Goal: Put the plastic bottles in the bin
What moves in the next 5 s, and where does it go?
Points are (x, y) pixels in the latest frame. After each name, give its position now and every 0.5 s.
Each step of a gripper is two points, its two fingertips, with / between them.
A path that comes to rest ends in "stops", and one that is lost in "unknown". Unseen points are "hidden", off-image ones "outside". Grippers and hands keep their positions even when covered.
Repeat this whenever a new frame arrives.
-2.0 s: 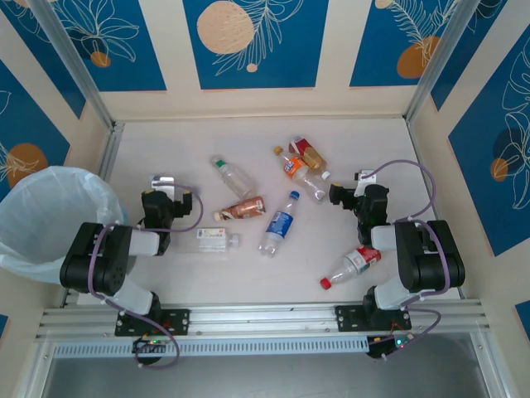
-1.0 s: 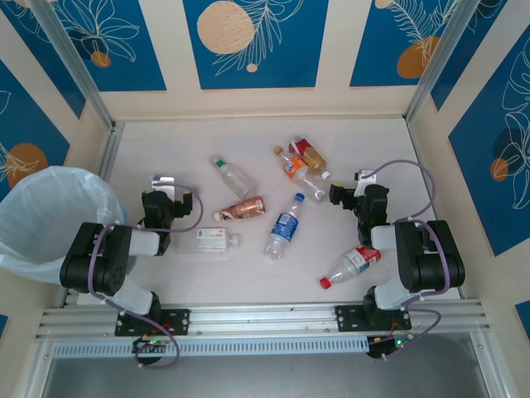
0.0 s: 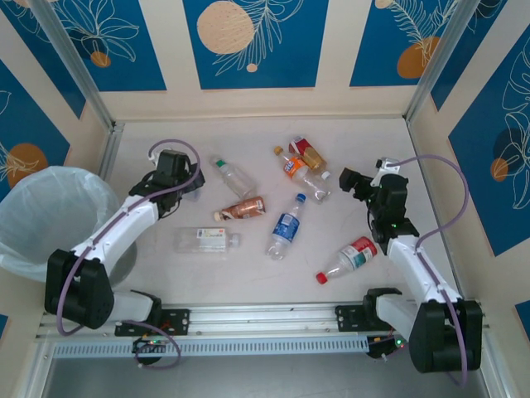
clear bottle with pale cap: (177, 180) (177, 180) (177, 180) (174, 183) (177, 182) (182, 182) (192, 174) (193, 163) (150, 139) (86, 144) hidden
robot's left gripper: (162, 183)/(190, 171) (163, 195)/(185, 176) (161, 196)/(179, 175) (167, 197)/(184, 178) (172, 193)/(188, 182) (176, 190)/(189, 184) (193, 180)/(206, 177) (184, 168)/(198, 165) (139, 150)/(156, 146) (81, 158)/(98, 149) (44, 203)/(57, 188)
robot's right gripper: (351, 169)/(378, 178) (343, 179)/(368, 186) (341, 183)/(367, 190) (340, 183)/(366, 189) (342, 179)/(370, 184) (338, 177)/(365, 182) (326, 181)/(352, 185) (317, 177)/(342, 176) (310, 172)/(335, 166) (306, 172)/(330, 166) (304, 173)/(329, 166)

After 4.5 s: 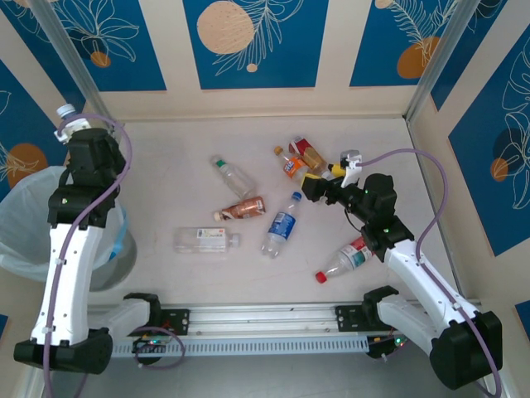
red-capped bottle with red label: (347, 258) (348, 258) (348, 259) (349, 260) (348, 259) (350, 261) (349, 260) (349, 260) (348, 258) (334, 246) (311, 226)
bin with white liner: (63, 227) (63, 227) (64, 227) (65, 227) (68, 226) (73, 224) stops
robot's left gripper: (82, 158)/(99, 148) (44, 202)/(56, 188) (57, 226)/(68, 209) (68, 238)/(80, 216) (66, 232)/(84, 202) (71, 211)/(93, 180) (72, 220)/(90, 188) (94, 191)/(116, 167) (121, 178)/(143, 161) (156, 172)/(181, 163) (192, 170)/(215, 172)
robot's right gripper: (306, 172)/(330, 166) (304, 173)/(329, 166) (304, 177)/(329, 169) (303, 180)/(328, 172) (318, 181)/(346, 184) (357, 212)/(383, 230) (363, 236)/(386, 259) (363, 240)/(379, 260) (362, 239)/(372, 254) (354, 231)/(365, 243) (324, 202)/(336, 208)

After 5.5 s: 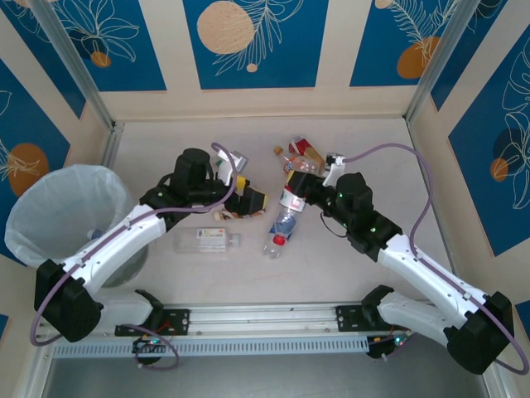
red-capped bottle with red label: (289, 207) (284, 196) (280, 187) (282, 186) (279, 182) (249, 173) (220, 165) (171, 144) (85, 149) (54, 173) hidden
robot's left gripper: (248, 182)/(267, 194) (272, 189)/(293, 205) (276, 189)/(294, 202) (280, 186)/(295, 197) (275, 184)/(290, 193) (251, 178)/(268, 184) (212, 170)/(231, 173) (159, 149)/(182, 150) (68, 164)/(94, 152) (54, 198)/(74, 182) (42, 228)/(60, 201)
robot's right gripper: (293, 171)/(304, 175) (280, 160)/(290, 164) (280, 158)/(290, 163) (284, 154)/(297, 164) (296, 150)/(315, 166) (317, 162)/(338, 180) (302, 180)/(324, 197) (292, 182)/(315, 196) (289, 182)/(312, 195) (285, 181)/(309, 194) (279, 178)/(303, 190)

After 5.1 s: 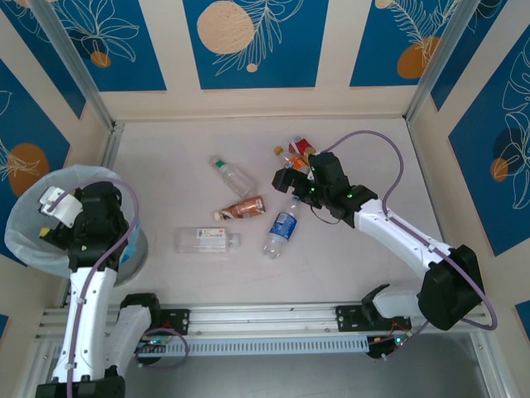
blue-capped bottle with blue label: (282, 226) (282, 226) (282, 226) (282, 226) (282, 226) (283, 227) (285, 227) (284, 217) (281, 202) (278, 187) (257, 177)
robot's left gripper: (42, 231)/(60, 202) (51, 220)/(76, 188) (67, 205)/(96, 177) (110, 176)/(139, 159) (141, 170)/(166, 163) (148, 173)/(172, 167) (169, 170)/(192, 165) (184, 163)/(208, 161) (199, 159)/(224, 158) (220, 165)/(243, 165) (238, 165)/(259, 166)
robot's right gripper: (278, 178)/(302, 190) (281, 184)/(306, 196) (292, 190)/(317, 203) (292, 198)/(316, 210) (277, 210)/(304, 222) (268, 232)/(294, 243) (275, 237)/(291, 243) (278, 236)/(293, 240) (281, 220)/(296, 223) (270, 203)/(283, 203) (248, 196)/(258, 192)

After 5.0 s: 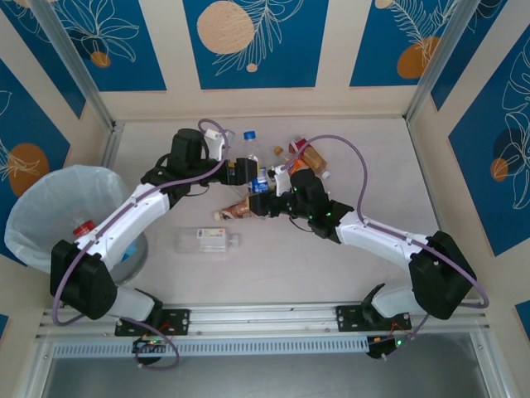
blue-capped bottle with blue label: (257, 177) (252, 172) (243, 177) (242, 180) (239, 178) (224, 178) (208, 177) (170, 170) (122, 163) hidden hidden
robot's left gripper: (238, 165)/(259, 166) (241, 155)/(260, 155) (242, 151)/(259, 150) (245, 155)/(257, 155) (243, 155)/(255, 155) (228, 150)/(241, 149) (201, 148)/(217, 146) (160, 131)/(180, 131) (96, 131)/(120, 126) (44, 142)/(70, 131) (35, 162)/(58, 148)
robot's right gripper: (248, 196)/(259, 192) (241, 192)/(252, 187) (237, 198)/(247, 192) (237, 201)/(250, 194) (235, 196)/(257, 185) (255, 180)/(280, 175) (300, 181)/(325, 192) (301, 181)/(326, 194) (298, 181)/(323, 192) (291, 178)/(316, 187) (290, 178)/(315, 184)

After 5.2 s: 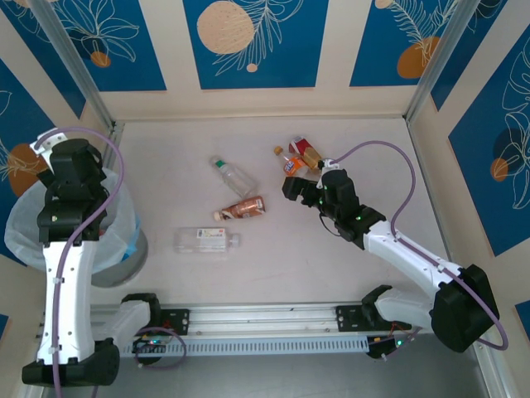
blue-capped bottle with blue label: hidden hidden (94, 207) (101, 222) stops
clear square bottle with white label: (206, 240) (206, 240) (206, 240) (206, 240) (206, 240) (206, 240) (206, 240) (206, 240) (207, 241) (208, 244) (212, 249)
robot's left gripper: (46, 172)/(67, 159) (61, 203)/(80, 187) (62, 210)/(88, 184) (64, 204)/(93, 177) (85, 174)/(122, 157) (163, 157)/(200, 160) (210, 194)/(237, 211) (201, 215)/(221, 240) (200, 220)/(213, 246) (202, 230)/(213, 255) (214, 233)/(223, 250)
robot's right gripper: (290, 179)/(316, 185) (288, 183)/(315, 187) (288, 185)/(315, 189) (286, 187)/(313, 190) (287, 184)/(313, 187) (292, 186)/(318, 189) (293, 191)/(320, 193) (295, 191)/(321, 193) (297, 191)/(324, 193) (302, 197)/(329, 199) (305, 196)/(332, 199)

